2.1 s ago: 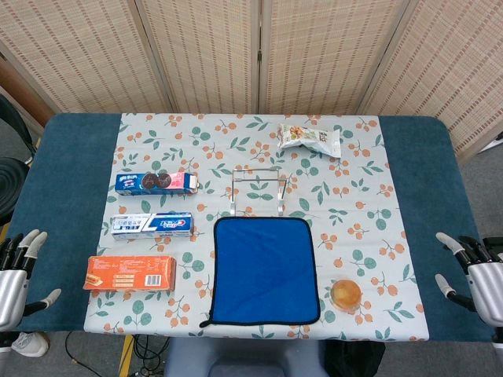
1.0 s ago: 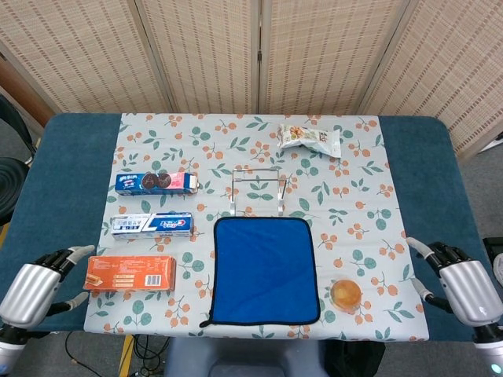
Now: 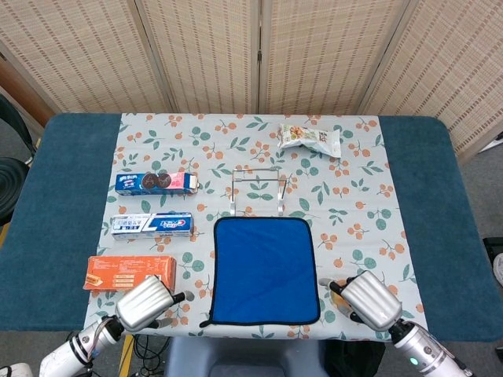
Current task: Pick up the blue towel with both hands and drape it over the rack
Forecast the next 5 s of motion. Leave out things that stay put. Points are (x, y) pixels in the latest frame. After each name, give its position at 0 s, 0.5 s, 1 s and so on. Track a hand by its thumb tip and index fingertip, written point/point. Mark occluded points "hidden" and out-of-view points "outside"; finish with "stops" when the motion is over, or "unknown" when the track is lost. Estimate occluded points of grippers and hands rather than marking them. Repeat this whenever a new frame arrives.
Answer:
left robot hand: (171, 320)/(193, 297) (196, 321)/(216, 303) (206, 318)/(222, 303) (207, 316)/(222, 302) (215, 313)/(226, 304) (219, 310)/(224, 305) (220, 311)/(223, 307) stops
right robot hand: (340, 307)/(320, 282) (333, 309)/(315, 285) (332, 309)/(314, 286) (333, 309)/(315, 286) (334, 308)/(317, 285) (333, 308)/(315, 286) (325, 310)/(309, 292) (316, 314)/(302, 301) (313, 316)/(301, 306) (310, 314)/(299, 304) (306, 311)/(296, 302)

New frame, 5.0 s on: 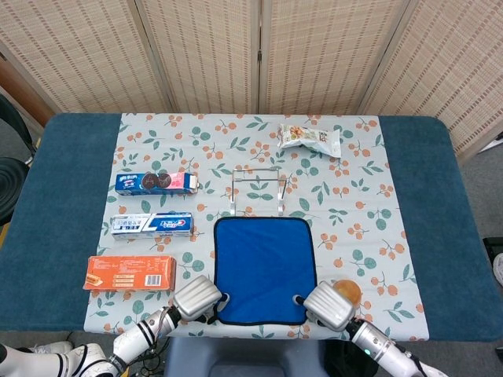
blue and grey towel: (265, 271) (265, 271) (264, 270) (264, 264) (265, 251) (269, 233) (271, 213) (266, 194) (255, 182) (251, 181) (249, 180)
left robot hand: (218, 310)/(220, 308) (218, 310)/(220, 308) (215, 308)/(218, 306) (216, 291)/(219, 288) (220, 257)/(224, 255) (228, 221)/(233, 218) (233, 192)/(238, 187) (217, 164)/(221, 159) (203, 152)/(204, 144) (200, 151)/(201, 144) (197, 148)/(199, 141)
right robot hand: (306, 311)/(296, 302) (308, 312)/(302, 306) (309, 311)/(305, 307) (309, 295)/(304, 291) (314, 264)/(310, 260) (324, 230)/(323, 224) (329, 201)/(329, 194) (324, 178)/(325, 172) (314, 163)/(315, 156) (306, 151)/(306, 144) (303, 149)/(302, 142)

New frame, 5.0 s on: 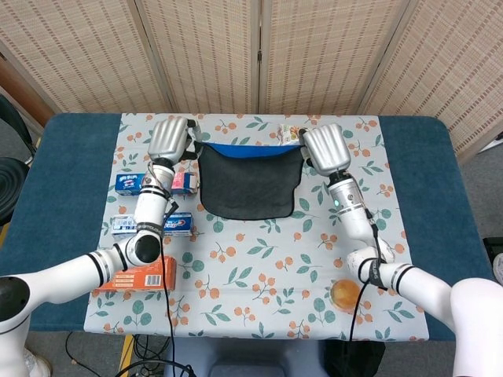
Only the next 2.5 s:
blue and grey towel: (249, 180) (249, 180) (253, 198) stops
left robot hand: (197, 148)/(199, 141) (194, 148)/(194, 139) (199, 167)/(196, 122) (187, 174)/(180, 125) (145, 192)/(142, 141) (86, 230)/(79, 181)
right robot hand: (303, 149)/(302, 142) (297, 148)/(295, 137) (297, 151)/(292, 114) (325, 159)/(318, 130) (362, 196)/(355, 167) (403, 232)/(400, 204)

